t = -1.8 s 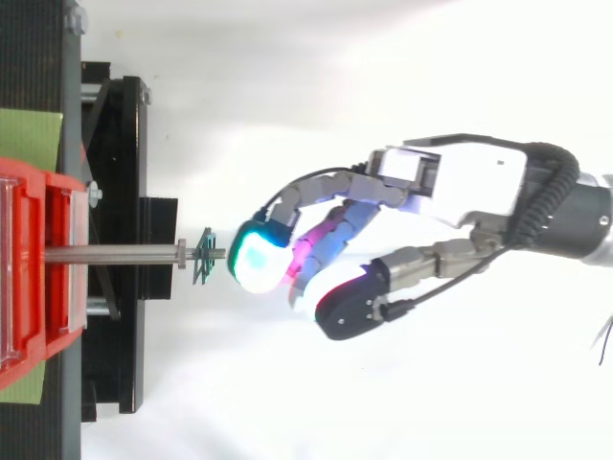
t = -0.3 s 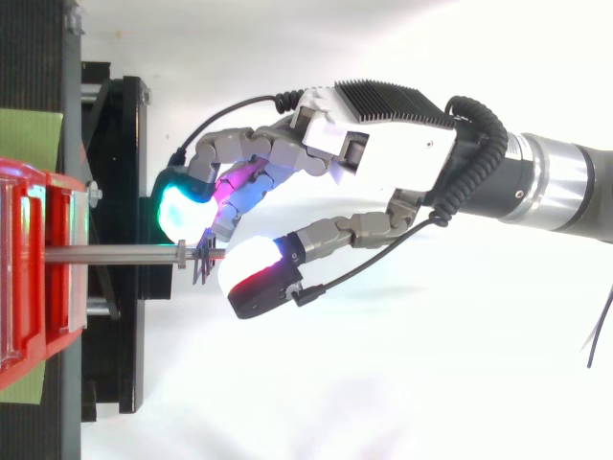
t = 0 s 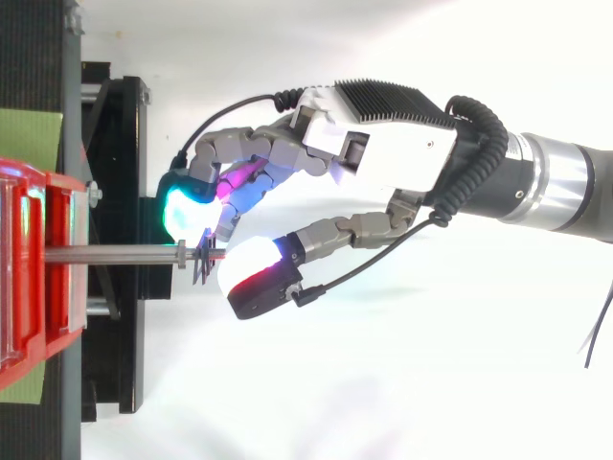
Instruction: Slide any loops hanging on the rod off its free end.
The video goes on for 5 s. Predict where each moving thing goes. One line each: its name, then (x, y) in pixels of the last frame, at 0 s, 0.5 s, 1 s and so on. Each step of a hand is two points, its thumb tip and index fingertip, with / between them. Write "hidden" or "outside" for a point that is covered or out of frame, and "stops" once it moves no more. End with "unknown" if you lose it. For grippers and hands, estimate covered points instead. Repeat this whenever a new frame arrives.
black rectangular loop: (200, 258) (201, 257) (201, 257) (201, 258) (197, 259) (189, 259) (181, 259) (177, 259) (174, 260) (171, 260) (193, 256)
black rectangular loop: (205, 257) (206, 256) (206, 256) (205, 256) (202, 257) (194, 258) (187, 258) (183, 259) (181, 258) (179, 258) (199, 252)
black rectangular loop: (211, 255) (212, 255) (211, 254) (210, 253) (208, 251) (204, 250) (201, 248) (200, 248) (201, 249) (202, 250) (219, 246)
robot hand with glowing fingertips: (220, 287)/(193, 246) (217, 284)/(201, 248) (214, 282)/(195, 246) (211, 285)/(191, 252) (209, 291)/(187, 259) (209, 302)/(187, 271) (210, 314)/(186, 282) (207, 316)/(184, 289) (202, 313)/(181, 294) (196, 309)/(178, 298) (221, 291)/(204, 284)

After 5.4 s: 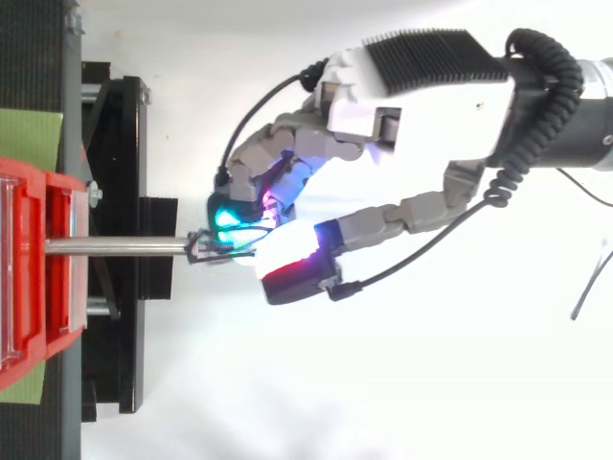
black rectangular loop: (222, 249) (282, 222) (309, 215) (331, 246) (324, 277) (295, 292) (289, 291) (283, 291) (299, 314) (234, 324) (180, 325)
black rectangular loop: (228, 245) (293, 219) (324, 211) (339, 237) (332, 262) (310, 272) (307, 274) (304, 276) (318, 289) (312, 296) (270, 273)
black rectangular loop: (240, 240) (302, 209) (332, 196) (351, 228) (342, 259) (315, 270) (312, 271) (309, 272) (325, 292) (315, 303) (303, 305)
robot hand with glowing fingertips: (257, 268)/(241, 263) (309, 257)/(299, 248) (333, 248)/(326, 240) (342, 265)/(322, 244) (332, 289)/(312, 264) (311, 309)/(303, 291) (309, 310)/(302, 293) (307, 311)/(302, 295) (317, 322)/(303, 295) (317, 324)/(306, 297) (312, 322)/(308, 300)

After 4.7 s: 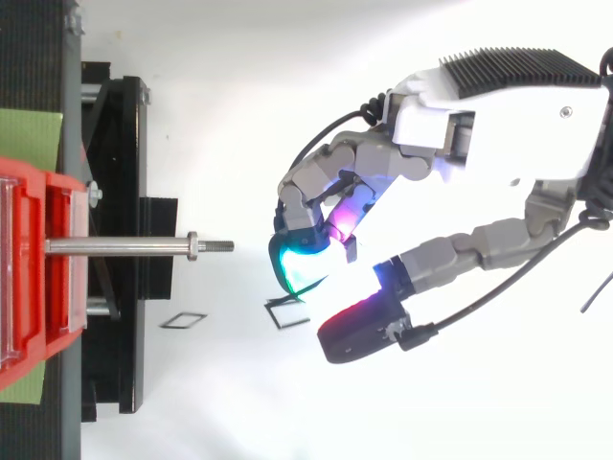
black rectangular loop: (183, 320) (179, 328) stops
black rectangular loop: (302, 297) (248, 257) (227, 241) stops
black rectangular loop: (303, 303) (303, 307) (303, 308) (312, 298) (321, 282) (325, 287) (323, 287) (322, 285) (322, 284) (323, 287) (325, 290)
robot hand with glowing fingertips: (312, 321)/(308, 300) (312, 323)/(308, 301) (310, 323)/(307, 301) (317, 308)/(317, 296) (329, 287)/(328, 287) (335, 290)/(331, 290) (332, 289)/(331, 295) (331, 290)/(330, 296) (331, 290)/(330, 295) (335, 295)/(329, 295) (336, 298)/(328, 294)

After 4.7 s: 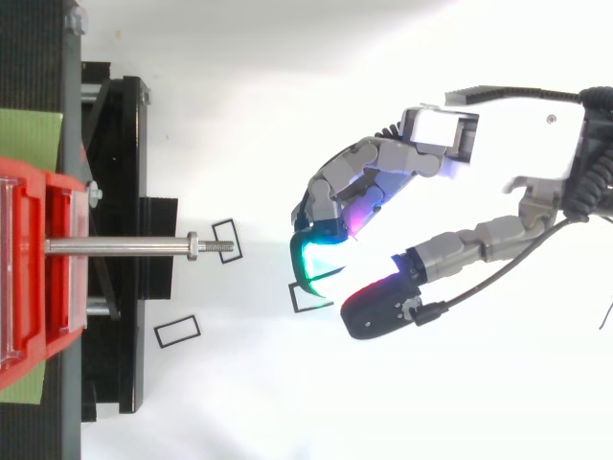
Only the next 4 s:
robot's hand: (361, 276) (361, 276) (375, 281) (377, 281) stops

